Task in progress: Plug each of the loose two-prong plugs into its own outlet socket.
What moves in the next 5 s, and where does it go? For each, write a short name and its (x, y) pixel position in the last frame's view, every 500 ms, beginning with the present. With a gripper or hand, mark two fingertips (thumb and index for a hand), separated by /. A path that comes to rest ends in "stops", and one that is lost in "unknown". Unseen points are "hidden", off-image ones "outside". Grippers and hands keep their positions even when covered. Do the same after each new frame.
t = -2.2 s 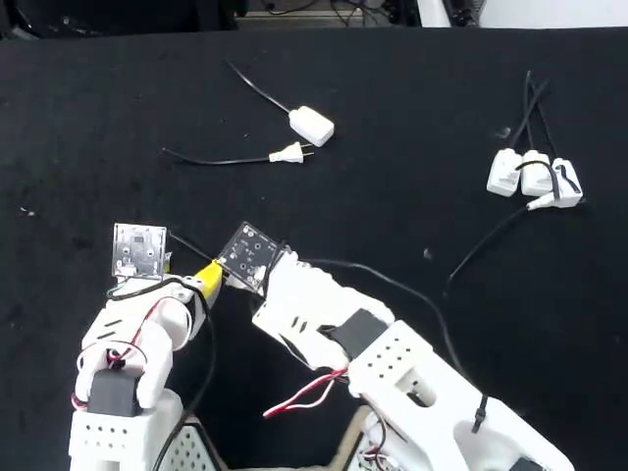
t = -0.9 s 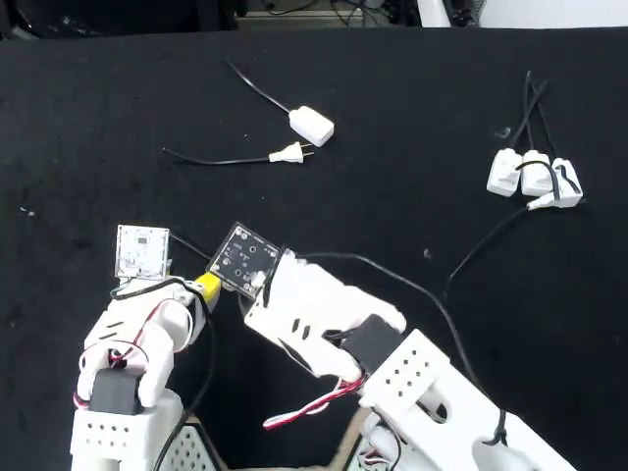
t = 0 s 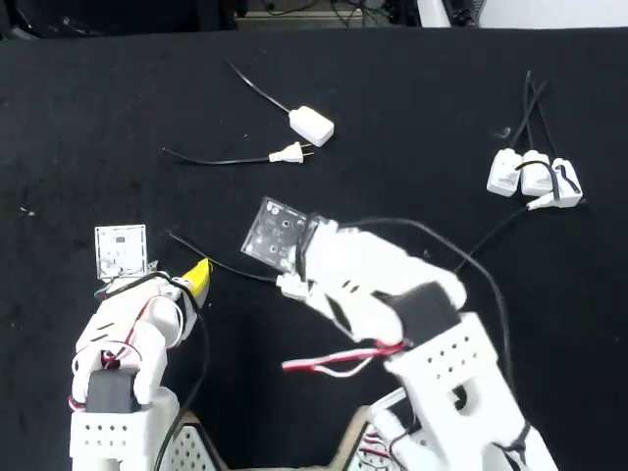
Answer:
white outlet socket with black cord: (303, 288) (304, 287) (304, 287) (304, 287) (304, 288) (304, 289) (302, 292) (298, 297) (297, 288) hidden (468, 183)
left gripper: (209, 258)/(157, 262) (213, 260)/(162, 262) (218, 262)/(168, 262) (218, 262)/(168, 262) (218, 262)/(168, 262) (218, 262)/(168, 262) (214, 262)/(164, 262) (203, 259)/(151, 262) (191, 252)/(132, 260) stops
right gripper: (291, 299)/(302, 273) (300, 298)/(308, 270) (309, 297)/(314, 267) (309, 292)/(314, 264) (306, 296)/(312, 268) (302, 301)/(309, 275) (298, 303)/(307, 278) (293, 308)/(304, 283) (291, 299)/(304, 276) (351, 243)/(372, 228) (436, 191)/(464, 190)

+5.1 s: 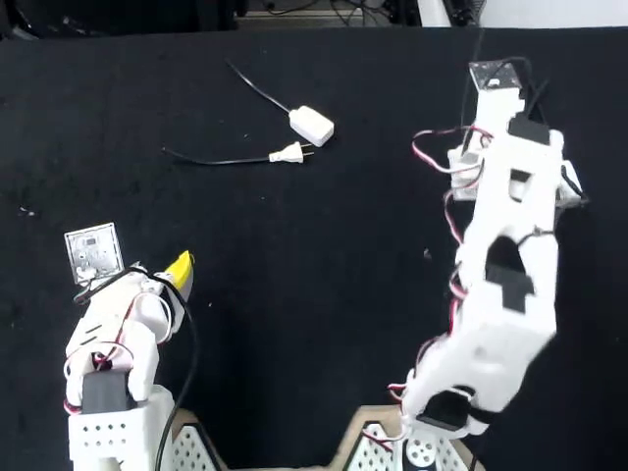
left gripper: (188, 250)/(128, 260) (187, 244)/(128, 254) (183, 201)/(129, 208) (196, 117)/(142, 117) (221, 135)/(179, 131) (217, 190)/(185, 186) (211, 206)/(177, 202) (205, 214)/(166, 210) (198, 210)/(157, 206) (188, 158)/(154, 156) (227, 104)/(196, 101)
right gripper: (453, 181)/(483, 183) (455, 164)/(487, 168) (446, 121)/(487, 124) (417, 162)/(466, 157) (370, 188)/(417, 178) (339, 145)/(376, 134) (330, 134)/(363, 123) (327, 129)/(359, 120) (331, 126)/(362, 118) (363, 126)/(395, 121) (398, 112)/(433, 111)
hand on the right: outside outside outside outside outside (314, 469)/(293, 450) (324, 469)/(303, 454) (336, 469)/(316, 458) (345, 469)/(326, 461) outside outside

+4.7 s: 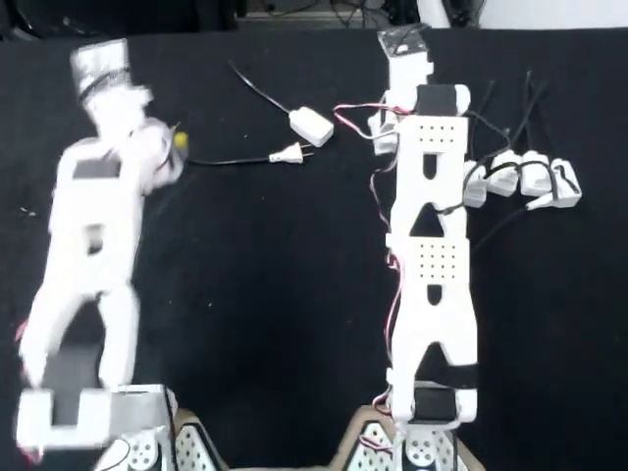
left gripper: (185, 137)/(153, 135) (243, 82)/(212, 79) (263, 76)/(228, 69) (266, 73)/(230, 67) (268, 107)/(239, 87) (266, 88)/(236, 76) (268, 99)/(237, 77) (262, 96)/(230, 83) (238, 101)/(212, 93) (221, 109)/(199, 104) (225, 118)/(203, 111)
right gripper: (376, 126)/(408, 123) (419, 101)/(455, 102) (431, 100)/(467, 102) (431, 100)/(467, 102) (431, 100)/(467, 102) (427, 100)/(464, 102) (418, 100)/(454, 101) (407, 101)/(442, 101) (357, 108)/(388, 104) (325, 113)/(354, 110) (325, 119)/(353, 122)
hand on the left: outside (242, 433)/(248, 390) (283, 404)/(281, 369) (284, 413)/(292, 372) (280, 407)/(295, 371) (273, 407)/(295, 378) (278, 390)/(295, 366) (264, 395)/(282, 370) (220, 416)/(225, 378) (199, 430)/(196, 386) (205, 428)/(203, 389)
hand on the right: outside outside outside outside outside outside outside outside outside (297, 459)/(287, 428) (295, 451)/(295, 400)

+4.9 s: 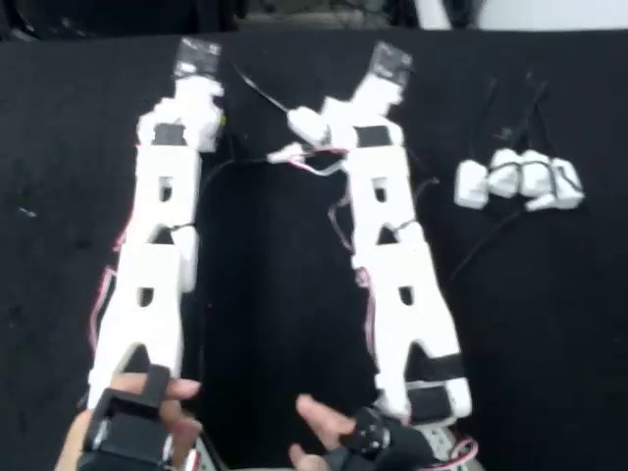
left gripper: (223, 119)/(200, 112) (234, 115)/(212, 109) (244, 113)/(223, 108) (249, 118)/(229, 113) (249, 125)/(229, 120) (245, 126)/(225, 122) (241, 128)/(222, 125) (229, 114)/(210, 112) (216, 101)/(198, 100) (183, 76)/(164, 76) (171, 69)/(153, 71)
right gripper: (325, 120)/(353, 124) (324, 115)/(353, 117) (323, 114)/(352, 113) (322, 125)/(349, 120) (323, 134)/(345, 125) (321, 129)/(345, 120) (320, 124)/(344, 115) (359, 105)/(386, 100) (398, 86)/(427, 85) (420, 79)/(451, 77) (372, 90)/(401, 85)
hand on the left: (200, 428)/(198, 389) (223, 429)/(223, 392) (245, 431)/(249, 397) (263, 441)/(270, 407) (263, 466)/(267, 426) outside outside outside outside outside outside
hand on the right: (293, 449)/(299, 399) (300, 459)/(279, 405) (306, 467)/(267, 418) (316, 469)/(300, 453) (359, 469)/(371, 455) (339, 469)/(332, 461) (319, 469)/(292, 467) outside outside outside outside

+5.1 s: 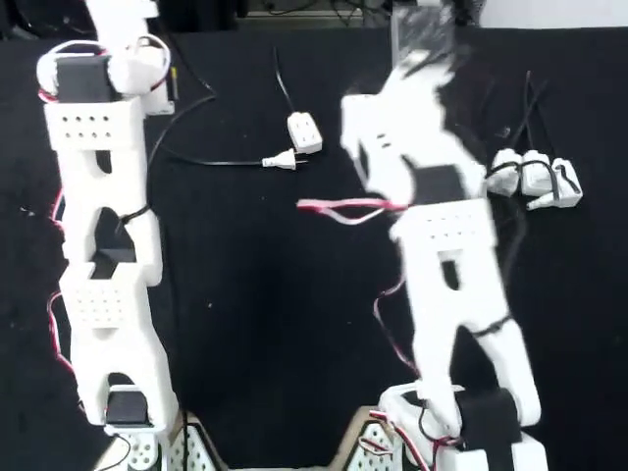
left gripper: (174, 72)/(155, 74) (177, 76)/(158, 78) (177, 76)/(158, 78) (181, 75)/(162, 77) (188, 78)/(169, 80) (184, 112)/(164, 113) (169, 199)/(151, 200) (171, 273)/(153, 275) (186, 294)/(168, 293) (201, 316)/(183, 312) (206, 325)/(187, 321)
right gripper: (355, 93)/(383, 88) (342, 86)/(365, 83) (344, 99)/(363, 100) (343, 105)/(361, 110) (344, 98)/(363, 104) (358, 77)/(380, 80) (347, 71)/(372, 70) (351, 141)/(377, 136) (350, 143)/(375, 140) (349, 146)/(373, 144) (348, 149)/(373, 147)
hand on the left: outside outside outside outside outside outside outside outside outside (224, 143)/(249, 108) (286, 157)/(304, 117)
hand on the right: outside outside outside (281, 434)/(290, 367) (361, 451)/(314, 458) outside outside outside outside outside outside

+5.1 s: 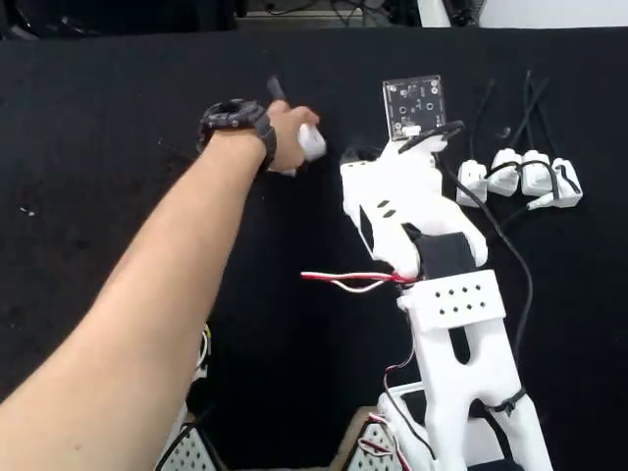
white outlet socket with black cord: (308, 138) (305, 310) (305, 310) (305, 310) (305, 310) (305, 310) (305, 310) hidden (305, 310) hidden hidden
white two-prong plug with black cord: (280, 166) (264, 294) (264, 294) (264, 294) (264, 294) (264, 294) (264, 294) (264, 294) (262, 292) (254, 291) (254, 291)
left gripper: (206, 326)/(187, 322) (206, 326)/(187, 322) (206, 326)/(187, 322) (214, 332)/(196, 326) (226, 324)/(204, 316) (245, 295)/(216, 285) (294, 285)/(257, 267) (343, 320)/(298, 306) (335, 315)/(291, 306) (307, 281)/(279, 274) (229, 235)/(198, 236)
right gripper: (348, 149)/(373, 147) (348, 158)/(373, 155) (335, 198)/(360, 191) (334, 199)/(360, 192) (330, 242)/(355, 232) (354, 250)/(378, 243) (416, 234)/(441, 236) stops
hand on the left: (301, 160)/(318, 119) (286, 224)/(313, 183) outside outside outside outside outside outside outside outside outside

